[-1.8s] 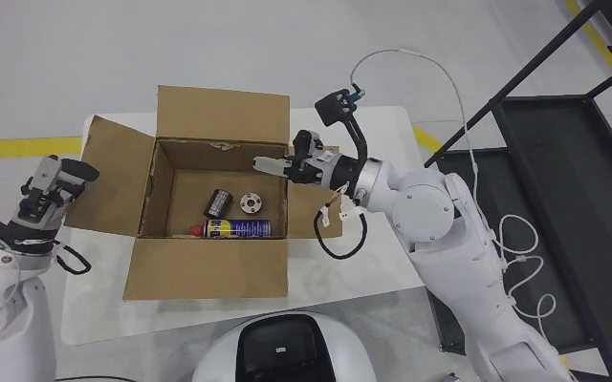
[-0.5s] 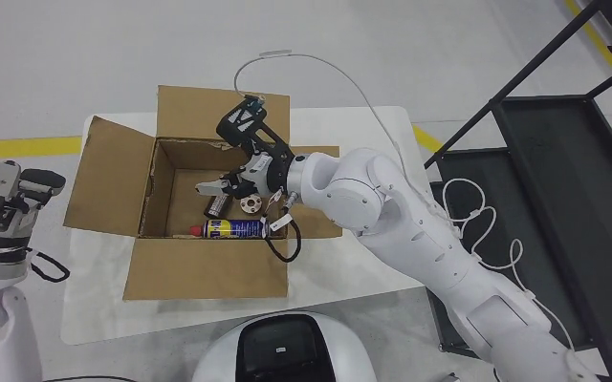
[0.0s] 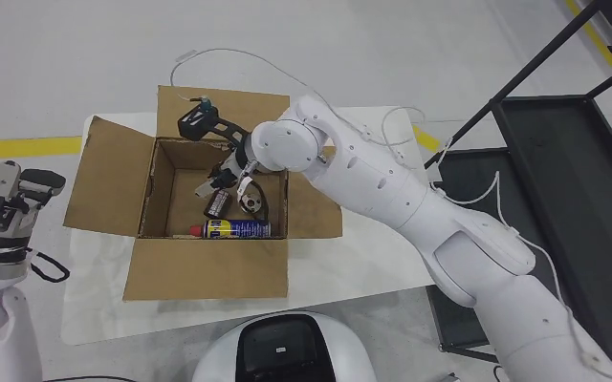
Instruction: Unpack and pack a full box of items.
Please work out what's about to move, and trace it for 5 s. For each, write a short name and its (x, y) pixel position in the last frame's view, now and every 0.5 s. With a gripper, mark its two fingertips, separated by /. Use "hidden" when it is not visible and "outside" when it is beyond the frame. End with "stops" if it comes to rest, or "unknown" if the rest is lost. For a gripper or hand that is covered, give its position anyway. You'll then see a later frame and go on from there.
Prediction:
robot's right gripper: (197, 196)/(236, 153) (202, 208)/(239, 172) (217, 213)/(250, 182) (235, 212)/(255, 189) (231, 220)/(255, 193) (233, 218)/(259, 193) (236, 217)/(258, 197) (239, 210)/(251, 199) (233, 199)/(246, 188) (227, 192)/(240, 181) (237, 199)/(250, 188)

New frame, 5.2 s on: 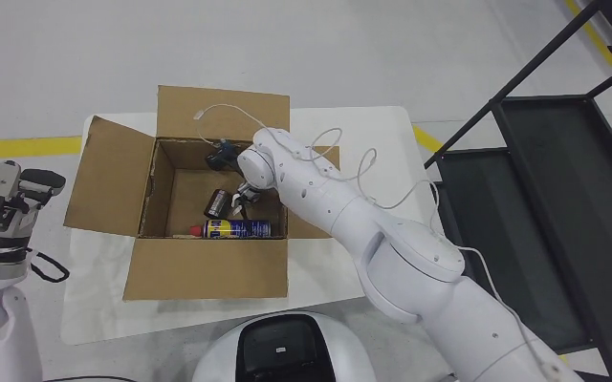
round metal flange with holes: (251, 203) (251, 203) (251, 203) (251, 203) (247, 194) (245, 181) (265, 183) (303, 166) (343, 191) (333, 203) (339, 212)
robot's right gripper: (240, 202)/(253, 191) (236, 208)/(257, 191) (232, 212)/(259, 189) (239, 208)/(253, 196) (230, 198)/(244, 187) (221, 184)/(235, 172) (254, 198)/(271, 182) (289, 166)/(308, 156) (328, 196)/(346, 189) (315, 209)/(332, 205) (324, 216)/(339, 214)

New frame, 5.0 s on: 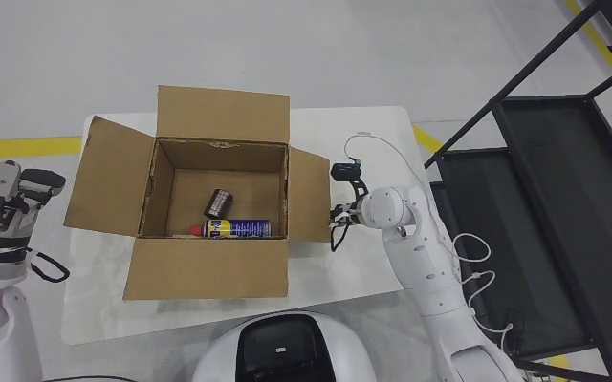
robot's right gripper: (324, 216)/(339, 214) (332, 215)/(347, 215) (327, 214)/(350, 215) (343, 198)/(373, 201) (323, 179)/(355, 169) (221, 204)/(259, 171) (185, 209)/(234, 184) (176, 204)/(232, 198) (179, 201)/(235, 198) (185, 197)/(242, 204) (188, 194)/(242, 204)

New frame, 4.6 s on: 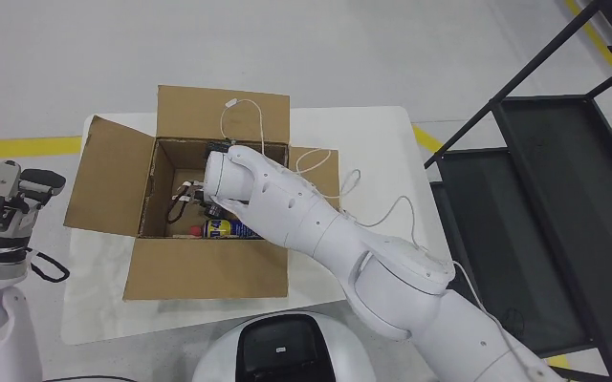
dark metal cylinder: (218, 204) hidden hidden hidden (212, 187) (211, 174) (224, 175) (247, 171) (259, 171) (279, 167) (347, 166)
robot's right gripper: (187, 198)/(241, 206) (191, 195)/(243, 204) (206, 201)/(237, 206) (212, 195)/(228, 197) (195, 185)/(212, 184) (192, 173)/(208, 171) (209, 176)/(225, 174) (243, 164)/(255, 162) (244, 169)/(256, 167) (264, 164)/(274, 161) (342, 156)/(350, 154)

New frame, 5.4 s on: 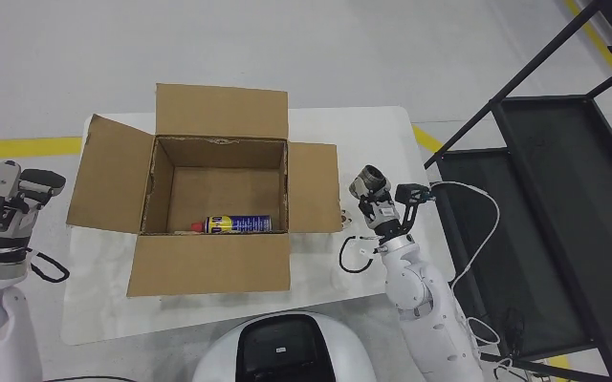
dark metal cylinder: (368, 183) (374, 187) (374, 188) (374, 190) (372, 197) (369, 201) (368, 202) stops
robot's right gripper: (355, 177)/(367, 177) (362, 180)/(375, 181) (361, 183)/(375, 183) (361, 182)/(375, 182) (359, 191)/(374, 190) (355, 196)/(370, 197) (353, 197)/(368, 197) (352, 199)/(366, 198) (348, 202)/(377, 201) (345, 211)/(394, 200) (355, 226)/(393, 201)

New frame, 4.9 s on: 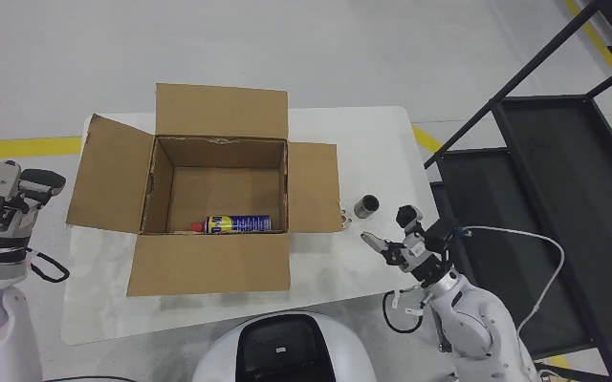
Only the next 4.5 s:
robot's right gripper: (360, 237)/(399, 206) (313, 189)/(342, 184) (292, 188)/(325, 188) (292, 187)/(321, 188) (253, 160)/(269, 182) (211, 134)/(249, 168) (215, 182)/(269, 180) (225, 220)/(267, 181) (226, 228)/(257, 181) (234, 234)/(256, 180)

